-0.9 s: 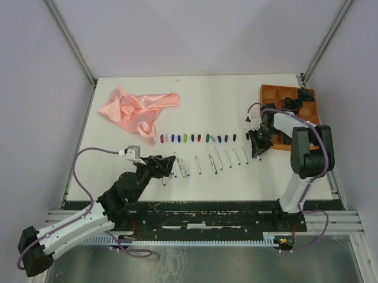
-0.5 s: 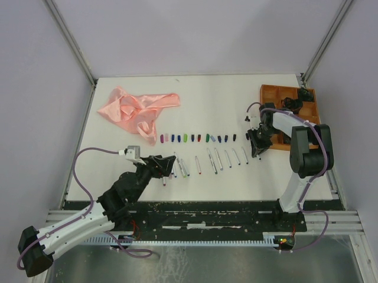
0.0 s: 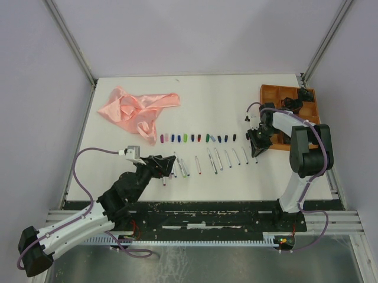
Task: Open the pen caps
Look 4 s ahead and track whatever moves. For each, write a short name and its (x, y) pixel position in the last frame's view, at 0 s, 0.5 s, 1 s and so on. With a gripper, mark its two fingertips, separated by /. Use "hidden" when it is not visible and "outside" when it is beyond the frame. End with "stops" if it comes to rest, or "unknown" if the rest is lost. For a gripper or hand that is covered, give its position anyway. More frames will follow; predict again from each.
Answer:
robot's left gripper: (162, 155)/(174, 156) (162, 155)/(174, 156) (162, 156)/(175, 156) (162, 148)/(178, 150) (158, 105)/(175, 105) (139, 68)/(160, 71) (131, 72)/(152, 77) (129, 74)/(151, 80) (134, 78)/(155, 84)
robot's right gripper: (253, 156)/(255, 156) (252, 156)/(255, 156) (253, 154)/(255, 153) (259, 136)/(262, 135) (279, 105)/(303, 97) (309, 65)/(345, 58) (313, 65)/(349, 61) (315, 67)/(353, 63) (314, 68)/(352, 64)

